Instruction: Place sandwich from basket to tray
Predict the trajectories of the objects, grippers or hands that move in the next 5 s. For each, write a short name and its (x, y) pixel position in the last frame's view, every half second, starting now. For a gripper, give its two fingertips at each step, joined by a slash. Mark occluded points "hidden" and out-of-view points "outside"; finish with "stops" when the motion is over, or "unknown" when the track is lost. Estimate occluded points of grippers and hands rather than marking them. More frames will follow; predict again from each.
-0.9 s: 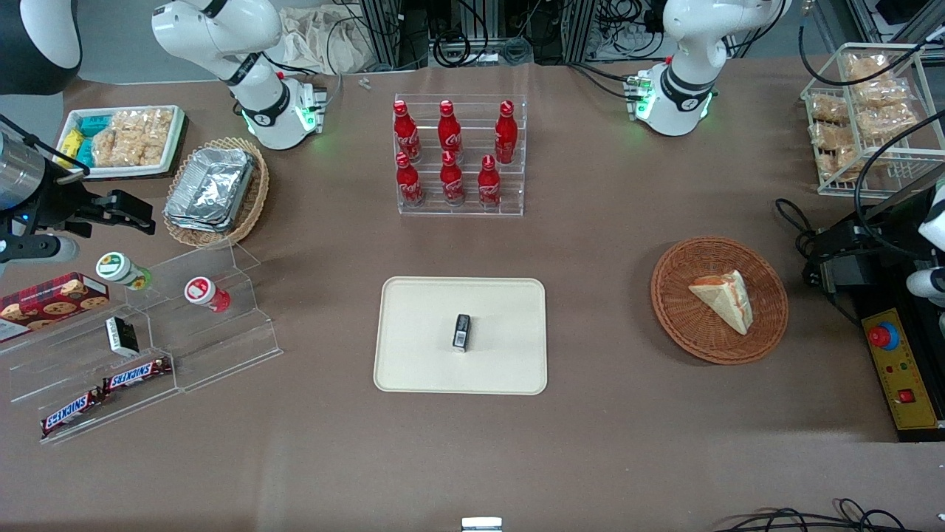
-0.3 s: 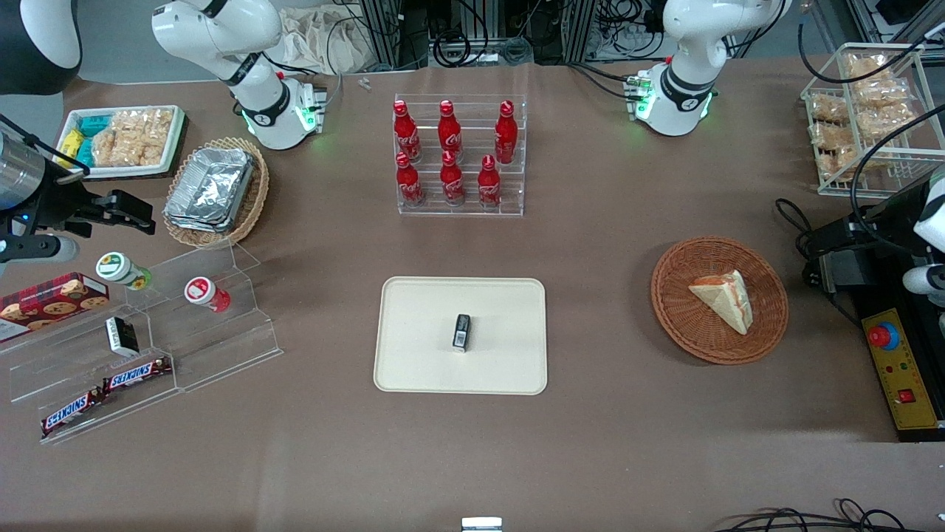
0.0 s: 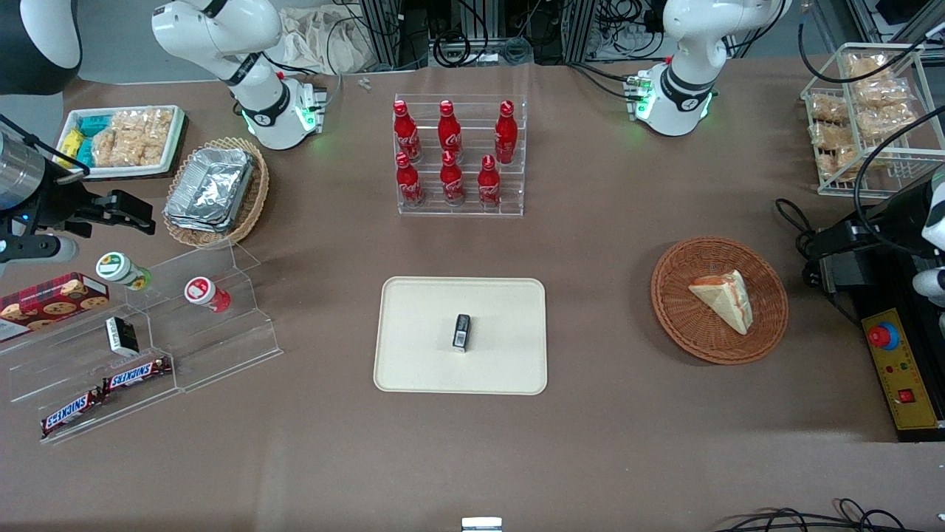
triangular sandwich: (725, 300) (725, 300) (725, 300) (725, 300) (725, 300) (723, 294) (718, 283) (664, 279) (574, 306) (536, 326) (529, 333)
right gripper: (817, 254)/(817, 241) (779, 275)/(777, 266) (744, 285)/(741, 276) (733, 293)/(729, 283) (724, 301)/(718, 291) (717, 295)/(711, 285) (712, 276)/(707, 266) (655, 265)/(650, 255) (564, 303)/(575, 301) (525, 330)/(545, 332) (516, 336)/(542, 339)

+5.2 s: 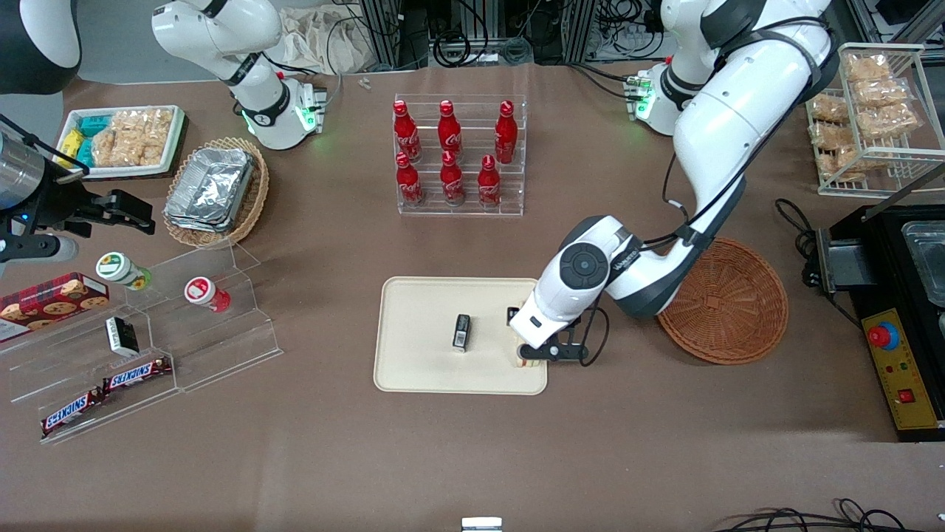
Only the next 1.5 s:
right gripper: (514, 337)/(543, 340) (616, 290)/(635, 287) (719, 243)/(726, 235) (796, 208)/(794, 195)

